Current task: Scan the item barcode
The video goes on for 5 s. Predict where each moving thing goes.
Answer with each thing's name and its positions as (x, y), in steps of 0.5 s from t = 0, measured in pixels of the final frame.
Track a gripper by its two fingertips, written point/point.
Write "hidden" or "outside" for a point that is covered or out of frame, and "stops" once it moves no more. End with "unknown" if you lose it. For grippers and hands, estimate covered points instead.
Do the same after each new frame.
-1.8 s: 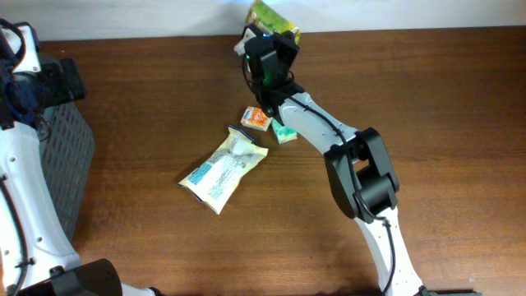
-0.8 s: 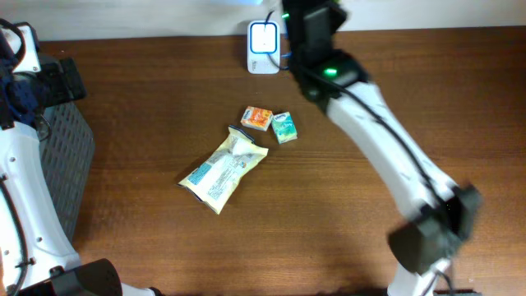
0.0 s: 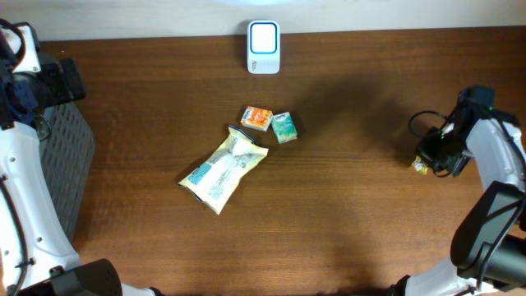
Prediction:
teal tissue pack: (284, 127) (284, 128) (284, 128) (284, 128) (299, 109) (314, 90) (326, 74) (314, 71) (292, 69) hidden (265, 35)
robot's right gripper: (424, 162)/(424, 162) (393, 127)/(418, 138) (280, 115)/(297, 115) (285, 131)/(290, 132) (293, 131)/(293, 131) (309, 95)/(309, 96) (334, 79)/(334, 80) (304, 106)/(304, 106) (292, 35)/(292, 35) (273, 38)/(273, 38) (271, 38)/(272, 38)

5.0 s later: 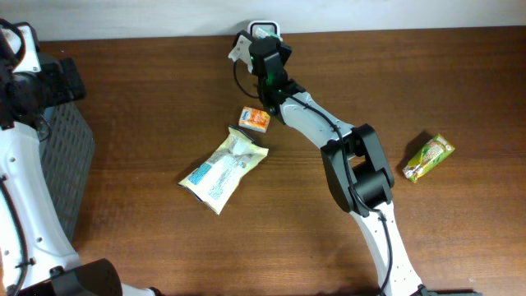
teal tissue pack: (265, 35) (268, 32) (319, 77) (370, 123) (398, 157) (394, 164) (394, 164) (394, 164) (394, 164) hidden hidden
orange tissue pack: (255, 119) (255, 119) (255, 119) (255, 119) (255, 119) (255, 119) (255, 119) (257, 122) (260, 127) (289, 141) (293, 143)
robot's right gripper: (271, 38)/(272, 38) (280, 33)/(280, 32) (301, 25)/(302, 25) (394, 116)/(394, 116) (391, 157)/(415, 166) (336, 114)/(362, 116) (258, 104)/(278, 99) (257, 112)/(271, 106) (258, 118)/(270, 114) (317, 121)/(337, 115) (296, 149)/(308, 141)

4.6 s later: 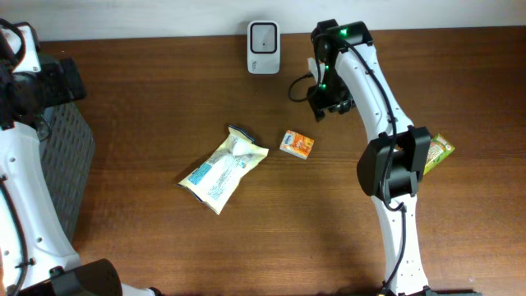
orange tissue pack: (297, 144) (292, 142) (288, 141) (284, 141) (285, 146) (295, 146) (294, 146) (293, 147) (295, 124) (298, 91) (291, 56)
robot's right gripper: (318, 120)/(338, 113) (292, 157)/(303, 148) (298, 146)/(299, 145) (276, 125)/(276, 124) (301, 140)/(303, 140) (334, 110)/(360, 108) (297, 151)/(317, 153) (298, 158)/(298, 158) (301, 137)/(301, 137) (301, 105)/(301, 105) (324, 90)/(324, 90)

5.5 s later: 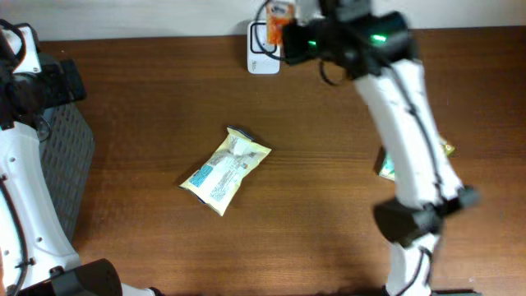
orange tissue pack: (280, 22) hidden hidden hidden hidden hidden hidden hidden (385, 133) (384, 149) hidden
robot's right gripper: (287, 38)/(288, 38) (276, 39)/(276, 39) (284, 44)/(284, 44) (275, 39)/(275, 39) (278, 32)/(278, 32) (268, 30)/(268, 29) (283, 31)/(283, 30) (290, 25)/(290, 24) (389, 133)/(389, 133) (356, 126)/(393, 134) (237, 150)/(264, 135)

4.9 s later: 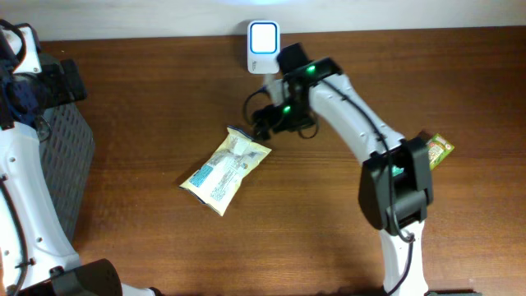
large pale yellow snack bag: (225, 171) (226, 172) (262, 146) (269, 145) (276, 135) (269, 132) (249, 132) (269, 102) (297, 86) (304, 63) (299, 33)
robot's right gripper: (254, 138)/(285, 128) (226, 162)/(228, 160) (248, 133)/(260, 122) (227, 184)/(241, 174) (301, 151)/(320, 146) (303, 126)/(324, 131) (264, 137)/(264, 137) (281, 100)/(281, 100) (313, 84)/(313, 84) (300, 38)/(300, 38) (293, 4)/(293, 4)

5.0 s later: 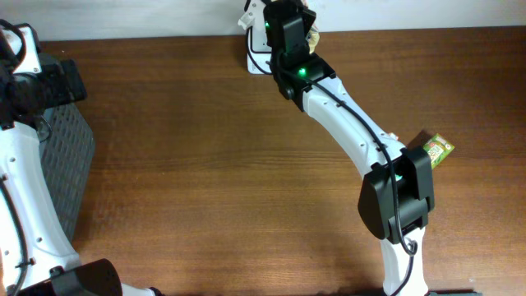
large pale yellow snack bag: (299, 33) (275, 97) (265, 140) (264, 139) (275, 139) (288, 138) (279, 124) (270, 110) (270, 84) (281, 46) (290, 36)
robot's right gripper: (293, 4)/(293, 4) (271, 96)/(271, 96) (245, 108)/(283, 102) (268, 134)/(293, 152) (286, 142)/(287, 142) (268, 81)/(268, 81) (271, 148)/(301, 133) (292, 136)/(293, 136) (269, 96)/(269, 95) (277, 33)/(278, 32) (284, 46)/(284, 46)

